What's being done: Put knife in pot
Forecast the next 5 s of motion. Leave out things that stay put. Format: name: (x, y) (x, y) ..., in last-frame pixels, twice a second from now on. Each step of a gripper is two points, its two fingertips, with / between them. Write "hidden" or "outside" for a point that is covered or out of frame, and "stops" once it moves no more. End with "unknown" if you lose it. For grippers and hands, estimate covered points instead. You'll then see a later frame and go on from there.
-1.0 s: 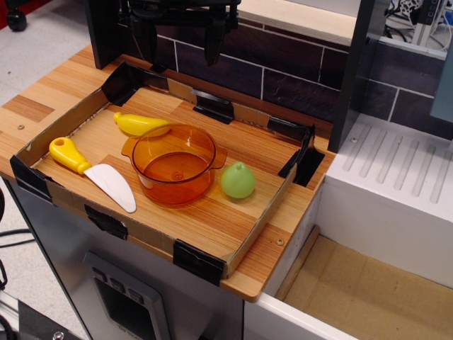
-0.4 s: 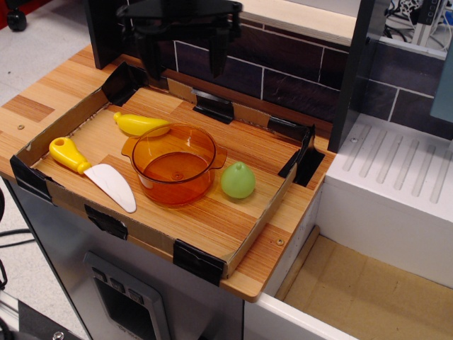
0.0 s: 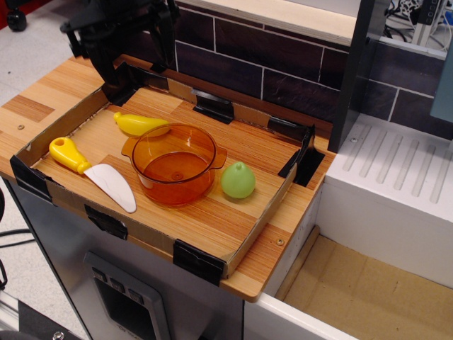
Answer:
toy knife with yellow handle and white blade: (94, 174) (94, 174) (94, 174) (94, 174) (94, 174) (95, 174) (98, 176) (100, 156) (103, 128) (131, 140) (158, 152)
black robot gripper: (114, 86)/(168, 66) (87, 111)/(138, 86) (62, 140)/(109, 113) (57, 156)/(103, 129) (59, 175)/(104, 149) (64, 176)/(100, 156) (71, 174)/(97, 162) (70, 158)/(98, 146) (71, 135)/(100, 121) (96, 139)/(129, 123) (120, 143)/(157, 125)

